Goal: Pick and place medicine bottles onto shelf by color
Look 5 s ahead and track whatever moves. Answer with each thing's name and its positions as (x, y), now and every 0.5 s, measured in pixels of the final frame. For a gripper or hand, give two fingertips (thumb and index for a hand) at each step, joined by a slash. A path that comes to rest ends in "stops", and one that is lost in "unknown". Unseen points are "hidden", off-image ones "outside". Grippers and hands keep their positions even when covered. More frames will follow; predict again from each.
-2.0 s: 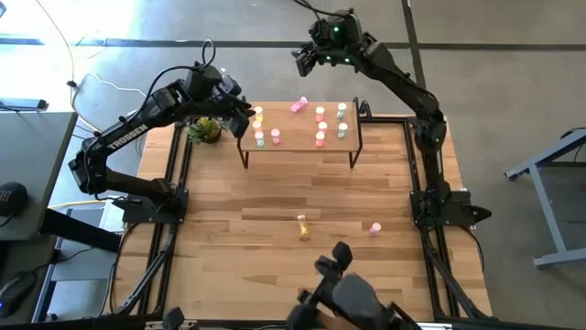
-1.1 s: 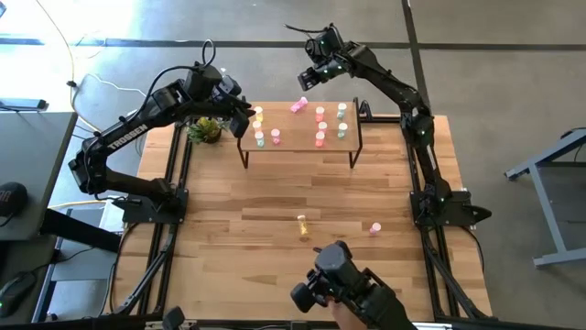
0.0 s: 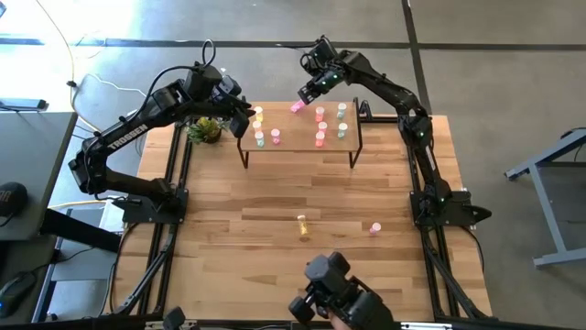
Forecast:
pink bottle with white cap: (299, 105) (299, 105) (292, 110) (286, 116) stops
human hand: (329, 313)/(326, 306) (326, 317)/(324, 310) outside outside outside outside (320, 321)/(306, 308) (322, 313)/(309, 297) (320, 309)/(306, 293) (324, 308)/(310, 293) (326, 313)/(313, 298)
robot's left gripper: (251, 107)/(255, 112) (251, 107)/(255, 112) (251, 107)/(255, 112) (251, 107)/(255, 112) (252, 106)/(255, 111) (248, 93)/(256, 104) stops
robot's right gripper: (307, 94)/(307, 94) (305, 98)/(305, 98) (302, 107)/(302, 107) (296, 114)/(296, 114) (298, 106)/(298, 106) (292, 101)/(292, 101) (281, 115)/(280, 105) (286, 119)/(285, 109) (285, 120)/(283, 111) (290, 122)/(288, 113) (292, 125)/(290, 118)

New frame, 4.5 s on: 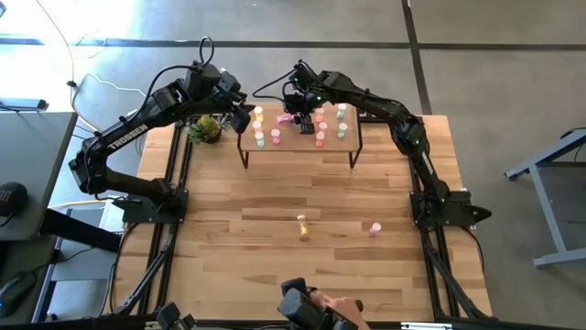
pink bottle with white cap: (286, 118) (286, 115) (286, 111) (287, 107) (280, 121) (273, 134) (268, 143) (267, 145) (266, 147) (266, 135) (267, 103)
human hand: (324, 308)/(310, 293) (326, 313)/(313, 298) (327, 318)/(316, 302) (329, 323)/(319, 306) outside outside outside outside outside outside outside
robot's left gripper: (247, 97)/(254, 107) (247, 97)/(255, 107) (247, 97)/(255, 107) (249, 101)/(256, 110) (250, 116)/(256, 124) (256, 129)/(260, 134) (260, 150)/(262, 155) (261, 156)/(262, 159) (261, 156)/(262, 158) (262, 144)/(264, 147) (267, 111)/(270, 115)
robot's right gripper: (290, 122)/(288, 113) (292, 125)/(290, 118) (290, 117)/(290, 112) (292, 113)/(292, 107) (291, 117)/(290, 111) (283, 136)/(280, 129) (273, 145)/(269, 139) (270, 146)/(265, 140) (270, 145)/(265, 139) (276, 130)/(271, 115) (282, 96)/(286, 79)

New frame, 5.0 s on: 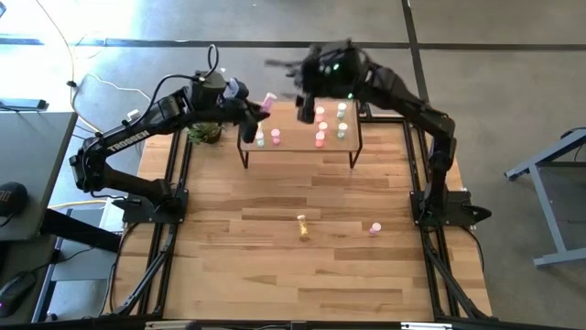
pink bottle with white cap: (267, 103) (274, 98) (280, 93) (284, 89) (285, 88) (286, 90) (288, 96) hidden hidden hidden hidden
robot's left gripper: (267, 111)/(270, 115) (272, 97)/(275, 102) (283, 96)/(287, 101) (285, 91)/(288, 97) (283, 90)/(288, 96) (273, 90)/(282, 103) (270, 90)/(279, 103) (256, 78)/(266, 91) (243, 71)/(254, 84) stops
robot's right gripper: (282, 96)/(286, 79) (282, 69)/(287, 59) (281, 83)/(288, 74) (283, 84)/(287, 79) (284, 83)/(287, 80) (292, 80)/(296, 76) (286, 95)/(289, 91) (277, 108)/(281, 105) (274, 110)/(276, 105) (274, 114)/(276, 109) (273, 116)/(277, 107)

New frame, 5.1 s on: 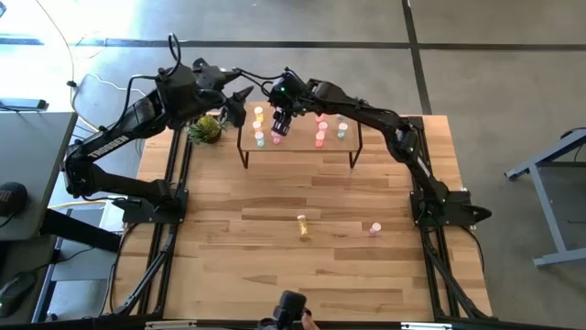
robot's left gripper: (243, 74)/(254, 87) (246, 87)/(255, 100) (253, 101)/(259, 116) (250, 105)/(257, 120) (251, 108)/(257, 122) (251, 108)/(257, 122) (251, 115)/(258, 127) (257, 133)/(262, 146) stops
robot's right gripper: (274, 116)/(278, 106) (274, 113)/(279, 103) (283, 107)/(289, 97) (306, 120)/(312, 110) (322, 149)/(327, 138) (349, 175)/(356, 166) (372, 197)/(379, 189) (375, 224)/(384, 213) (372, 231)/(381, 222) (372, 230)/(378, 224) (365, 228)/(369, 224)

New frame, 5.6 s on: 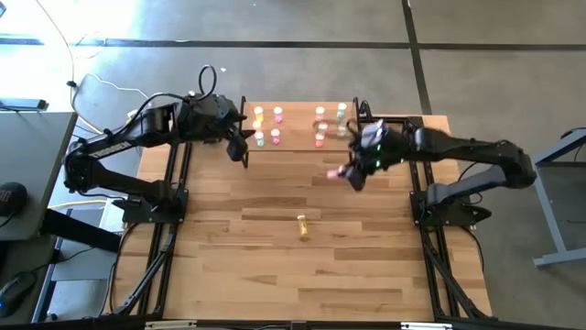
pink bottle with white cap: (336, 172) (327, 129) (315, 111) (305, 123) hidden hidden hidden hidden hidden (308, 129) hidden
robot's left gripper: (247, 119)/(255, 131) (242, 107)/(250, 119) (247, 109)/(254, 121) (252, 112)/(259, 124) (252, 112)/(259, 124) (252, 112)/(259, 124) (252, 112)/(259, 124) (252, 112)/(259, 124) (252, 112)/(259, 124) (252, 112)/(259, 124) (251, 117)/(257, 129)
robot's right gripper: (338, 177)/(341, 173) (332, 112)/(336, 108) (317, 112)/(320, 108) (304, 125)/(307, 120) (308, 131)/(310, 126) (309, 135)/(311, 130) (308, 136)/(310, 130) (307, 136)/(309, 129) (305, 133)/(308, 125) (306, 134)/(310, 127) (311, 165)/(313, 158)

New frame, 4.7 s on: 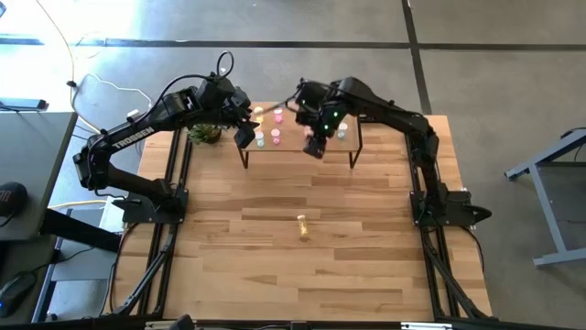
yellow bottle with white cap: (302, 225) (302, 225) (302, 225) (302, 225) (302, 225) (302, 225) (302, 225) (304, 225) (304, 216) (302, 183) hidden
robot's left gripper: (252, 112)/(259, 125) (249, 125)/(255, 138) (248, 152)/(254, 165) (248, 177)/(253, 190) (245, 193)/(250, 208) (245, 194)/(250, 208) (245, 194)/(250, 208) (245, 194)/(250, 208) (245, 190)/(250, 204) (247, 163)/(252, 177) (251, 126)/(258, 141)
robot's right gripper: (309, 148)/(312, 140) (315, 176)/(317, 169) (322, 205)/(325, 198) (310, 225)/(314, 219) (298, 217)/(307, 211) (296, 220)/(305, 215) (297, 222)/(306, 216) (299, 220)/(304, 217) (296, 214)/(300, 211) (301, 171)/(305, 168) (330, 127)/(336, 124)

